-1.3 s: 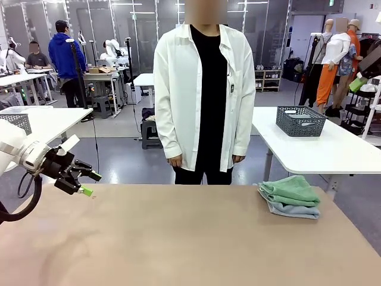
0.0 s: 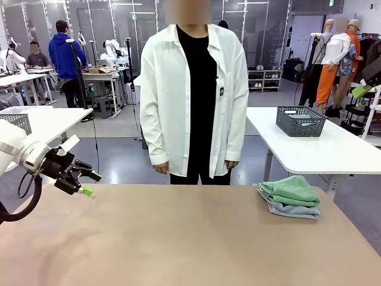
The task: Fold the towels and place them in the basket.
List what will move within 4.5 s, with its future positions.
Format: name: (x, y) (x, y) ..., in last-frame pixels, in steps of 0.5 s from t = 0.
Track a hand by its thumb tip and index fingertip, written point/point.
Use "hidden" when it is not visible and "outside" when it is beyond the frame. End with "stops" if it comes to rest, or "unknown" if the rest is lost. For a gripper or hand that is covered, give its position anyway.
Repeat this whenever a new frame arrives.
green towel: (289, 191) (289, 191) (289, 191) (281, 179) (271, 163) (267, 130) (293, 107) (303, 110) (302, 117) (302, 117)
light blue towel: (290, 205) (290, 205) (290, 205) (285, 189) (279, 170) (273, 133) (294, 112) hidden hidden hidden
hand on the left: (168, 170)/(165, 174) (182, 171)/(178, 175) (195, 171)/(192, 176) (193, 175)/(190, 178) (188, 178)/(184, 182) (206, 186)/(202, 190) (236, 170)/(229, 174) (243, 161)/(234, 164) (249, 159)/(241, 163) (259, 159)/(252, 162)
hand on the right: (226, 166)/(229, 169) (265, 174)/(269, 179) (304, 181)/(309, 189) (295, 167)/(302, 174) (274, 148)/(282, 153) (269, 118)/(276, 119) (290, 100)/(294, 102) (300, 105)/(304, 108) (297, 107)/(301, 108) (270, 114)/(274, 113)

